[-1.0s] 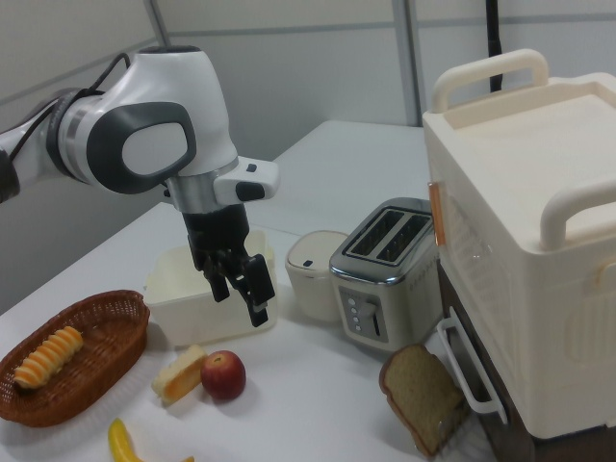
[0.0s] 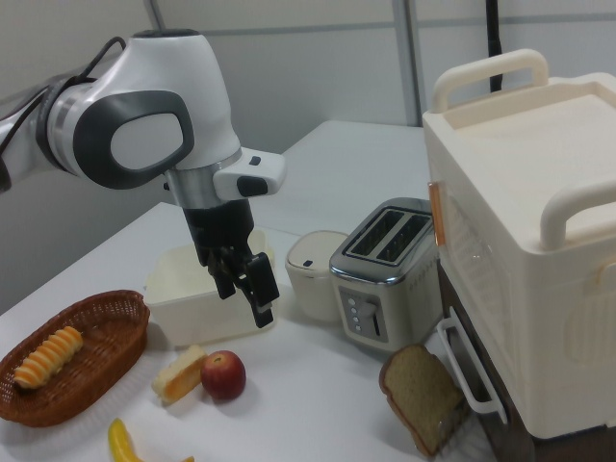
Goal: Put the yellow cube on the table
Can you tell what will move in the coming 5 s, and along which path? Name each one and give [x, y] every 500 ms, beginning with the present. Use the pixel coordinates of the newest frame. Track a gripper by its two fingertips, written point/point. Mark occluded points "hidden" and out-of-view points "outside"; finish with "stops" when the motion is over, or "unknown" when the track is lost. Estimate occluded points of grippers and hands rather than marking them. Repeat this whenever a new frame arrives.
gripper: [266, 323]/[232, 297] [264, 323]/[230, 298] [262, 325]/[228, 299] [278, 326]/[244, 298] [280, 327]/[246, 300] [304, 350]/[269, 320] [346, 397]/[304, 357] outside/[355, 450] outside outside outside/[348, 450]

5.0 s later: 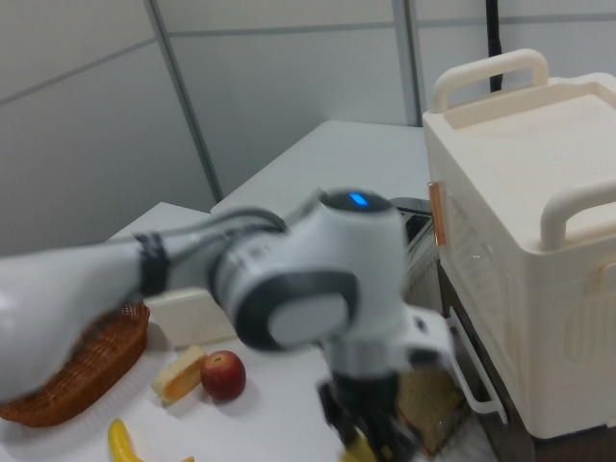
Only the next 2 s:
yellow cube: [365, 460] [321, 436] [280, 414] [270, 422] [262, 428]
gripper: outside/[357, 460] [289, 393]/[266, 379] [301, 394]/[268, 376] [280, 337]/[243, 319] [252, 304]/[214, 284]

